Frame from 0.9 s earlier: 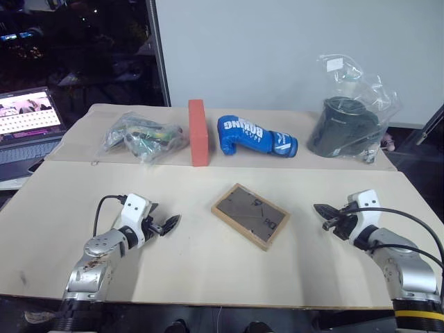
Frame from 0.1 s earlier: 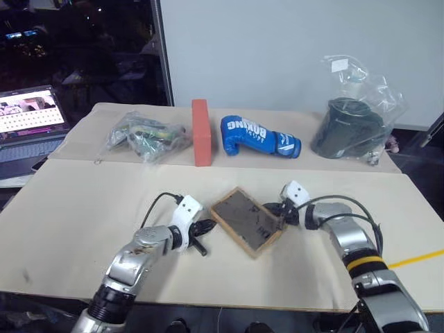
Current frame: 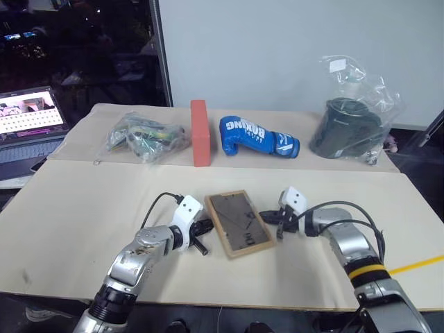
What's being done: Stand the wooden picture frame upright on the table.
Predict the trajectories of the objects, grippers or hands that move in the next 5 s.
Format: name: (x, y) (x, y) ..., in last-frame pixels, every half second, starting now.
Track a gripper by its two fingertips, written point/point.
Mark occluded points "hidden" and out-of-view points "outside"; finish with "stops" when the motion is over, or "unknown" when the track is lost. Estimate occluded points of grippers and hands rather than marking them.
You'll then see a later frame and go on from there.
wooden picture frame: (239, 223) (231, 226) (223, 229) (220, 231) (226, 229) (228, 224) (224, 209) (221, 207) (217, 209) (225, 206) (240, 217)
left gripper: (214, 223)/(212, 221) (206, 225)/(203, 224) (197, 226)/(193, 226) (202, 237)/(197, 239) (222, 235)/(214, 239) (222, 237)/(216, 240) (217, 223)/(212, 226) (213, 221)/(208, 223) (209, 222)/(205, 224) (216, 221)/(212, 223) (229, 231)/(224, 233)
right gripper: (259, 212)/(259, 214) (259, 219)/(259, 221) (258, 225)/(258, 227) (257, 233)/(257, 235) (253, 237)/(253, 239) (260, 229)/(260, 231) (248, 200)/(242, 213) (260, 201)/(252, 221) (280, 210)/(272, 235) (273, 192)/(265, 219) (257, 180)/(259, 212)

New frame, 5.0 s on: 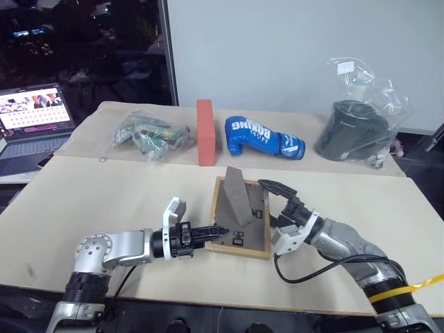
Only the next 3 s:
wooden picture frame: (240, 217) (234, 221) (236, 202) (251, 178) (249, 185) (248, 190) (248, 191)
left gripper: (229, 231)/(224, 233) (221, 231)/(214, 235) (193, 212)/(187, 215) (186, 216)/(174, 204) (180, 226)/(164, 209) stops
right gripper: (257, 180)/(259, 212) (252, 195)/(254, 214) (250, 192)/(248, 204) (254, 190)/(251, 196) (251, 202)/(247, 207) (259, 221)/(256, 224) (287, 232)/(279, 237)

